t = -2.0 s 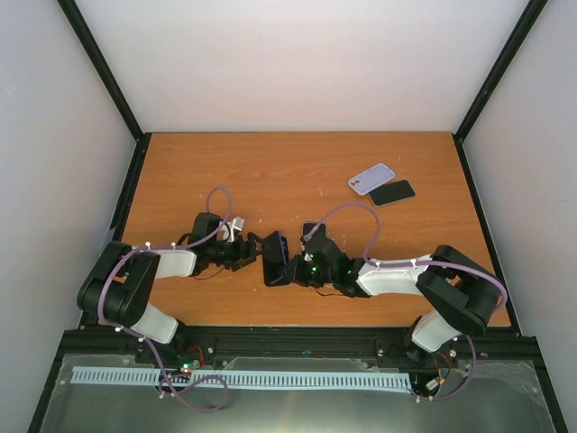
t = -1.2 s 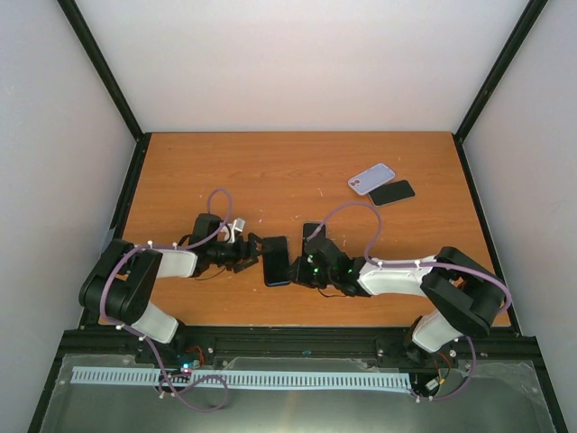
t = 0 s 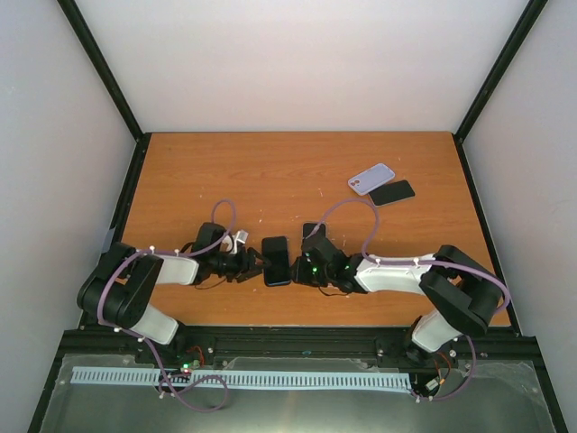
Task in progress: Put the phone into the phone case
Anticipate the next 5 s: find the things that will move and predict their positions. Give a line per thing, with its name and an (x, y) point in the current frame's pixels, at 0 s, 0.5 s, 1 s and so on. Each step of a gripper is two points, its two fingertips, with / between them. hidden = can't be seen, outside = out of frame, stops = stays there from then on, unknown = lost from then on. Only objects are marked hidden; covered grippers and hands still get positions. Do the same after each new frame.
robot's right gripper: (288, 272)/(294, 274) (286, 273)/(291, 274) (286, 273)/(290, 274) (284, 265)/(295, 267) (280, 266)/(294, 269) (272, 264)/(287, 268) (273, 260)/(287, 266) (267, 257)/(278, 263) (273, 262)/(278, 264) stops

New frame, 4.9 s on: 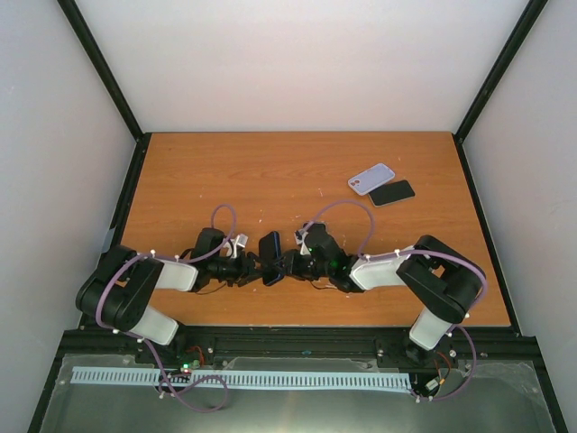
dark blue phone: (271, 258) (271, 259) (278, 248) (278, 232) (277, 233) (277, 234) (277, 239) (274, 247) (275, 250) (275, 261) (275, 267)
black phone case: (272, 259) (272, 259) (278, 249) (278, 233) (277, 234) (277, 235) (277, 240) (274, 247) (275, 250) (275, 261) (275, 267)
robot's left gripper: (263, 274)/(271, 267) (262, 274)/(271, 267) (255, 259)/(265, 252) (262, 256)/(265, 252) (265, 255)/(266, 254) (264, 254)/(266, 252) (263, 246)/(266, 245) (264, 241)/(265, 242) (265, 244)/(265, 244) (267, 255)/(266, 256) (267, 260)/(266, 261)
robot's right gripper: (271, 265)/(277, 267) (274, 267)/(277, 268) (283, 256)/(285, 257) (284, 243)/(285, 244) (282, 245)/(283, 246) (282, 246)/(284, 246) (284, 253)/(285, 254) (283, 260)/(284, 260) (285, 262)/(288, 260) (289, 242)/(305, 236) (277, 246)/(290, 242)

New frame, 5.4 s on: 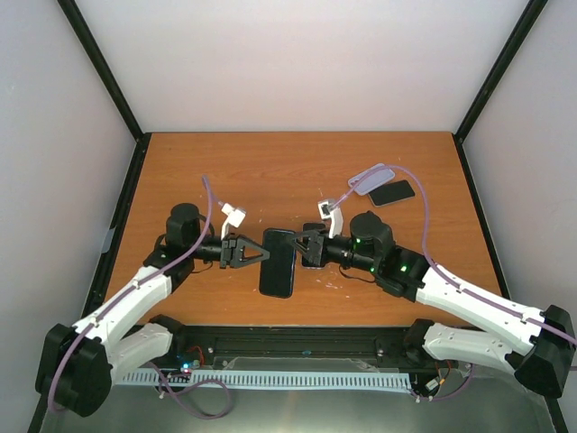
dark blue phone: (278, 262) (280, 262) (279, 250) (277, 238) (279, 236) (277, 244) (278, 246) (284, 237) (284, 229) (281, 233) (276, 234)
black phone case: (278, 262) (280, 262) (279, 251) (277, 239) (279, 237) (277, 245) (278, 247) (284, 238) (284, 230) (281, 233) (277, 234)
robot's left gripper: (269, 253)/(269, 254) (271, 252)/(272, 253) (270, 236)/(270, 236) (267, 231)/(268, 231) (266, 231)/(268, 232) (263, 227)/(268, 228) (262, 224)/(263, 225) (248, 216)/(265, 219) (225, 215)/(250, 214) (219, 219)/(246, 218) (219, 220)/(246, 219)
robot's right gripper: (288, 238)/(290, 238) (284, 240)/(295, 238) (283, 261)/(298, 257) (288, 262)/(289, 262) (288, 261)/(289, 261) (288, 268)/(289, 267) (290, 271)/(291, 270) (293, 258)/(295, 258) (286, 248)/(288, 248) (283, 249)/(284, 250) (276, 250)/(280, 251)

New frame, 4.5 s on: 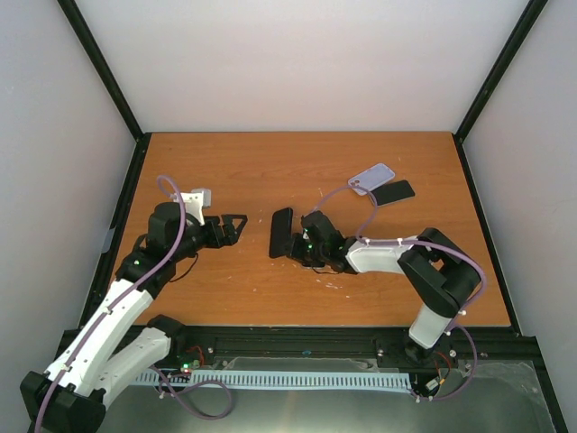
lavender phone case: (371, 179) (371, 179) (371, 179) (371, 179) (371, 179) (371, 179) (370, 179) (367, 184) (359, 207) (354, 234) (349, 261)
robot's left gripper: (219, 219)/(246, 218) (219, 220)/(246, 219) (220, 221)/(247, 220) (227, 229)/(252, 227) (230, 229)/(255, 226) (230, 229)/(255, 226) (230, 229)/(255, 226) (230, 228)/(254, 225) (231, 230)/(255, 228) stops
robot's right gripper: (282, 249)/(284, 250) (276, 250)/(281, 252) (286, 228)/(310, 239) (354, 194)/(380, 207) (372, 189)/(381, 195) (369, 182)/(378, 189) (373, 185)/(379, 189) (376, 192)/(376, 192) (364, 237)/(365, 237) (360, 267)/(366, 269) (362, 222)/(392, 233)

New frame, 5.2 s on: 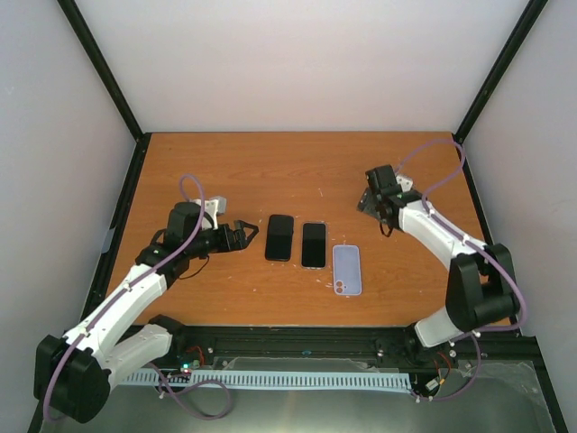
black phone with light rim: (391, 193) (391, 193) (391, 193) (390, 193) (391, 196) (393, 200) (390, 208) (379, 224) (368, 240) (355, 257) (348, 266)
robot's left gripper: (233, 232)/(257, 229) (232, 231)/(256, 229) (232, 232)/(256, 229) (232, 232)/(256, 229) (232, 232)/(256, 229) (234, 233)/(256, 231) (235, 235)/(257, 232) (239, 237)/(260, 234) (248, 243)/(268, 240) stops
robot's right gripper: (369, 203)/(399, 217) (375, 179)/(399, 195) (379, 179)/(401, 197) (381, 185)/(402, 203) (379, 187)/(401, 203) (381, 199)/(404, 212) (385, 196)/(405, 207) (378, 210)/(398, 219) (363, 242)/(386, 248) (339, 256)/(362, 257) (335, 266)/(358, 265)

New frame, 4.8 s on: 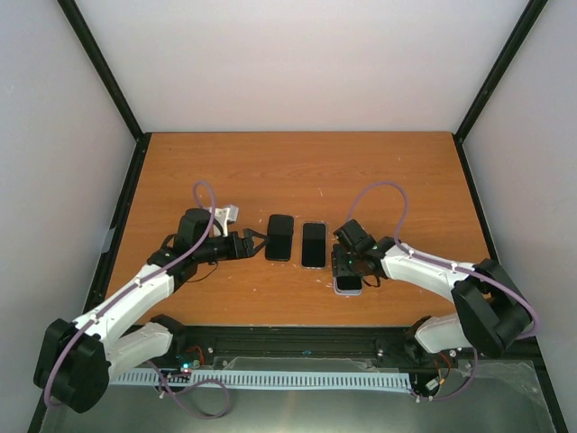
phone in pale pink case: (314, 244) (314, 244) (314, 244) (312, 244) (307, 244) (302, 244) stops
lavender phone case: (347, 270) (347, 270) (347, 270) (343, 271) (328, 274) (318, 277) (316, 276) (315, 275) stops
black phone with light rim: (348, 266) (348, 267) (347, 269) (343, 270) (328, 274) (318, 276) (316, 275) (315, 275) (313, 274) stops
robot's left gripper: (248, 242)/(268, 239) (248, 242)/(268, 239) (248, 243)/(268, 240) (249, 245)/(268, 242) (253, 246)/(269, 243) (266, 268)/(279, 264) (280, 268)/(288, 265) (293, 278)/(299, 276) (297, 280)/(301, 279) (298, 281)/(303, 280) (300, 283)/(306, 281)
robot's right gripper: (335, 265)/(358, 264) (336, 265)/(359, 265) (337, 259)/(366, 262) (332, 261)/(363, 266) (321, 266)/(347, 267) (311, 274)/(334, 278) (313, 271)/(333, 278) (311, 267)/(329, 276) (309, 267)/(326, 276) (310, 264)/(325, 273) (308, 264)/(318, 272)

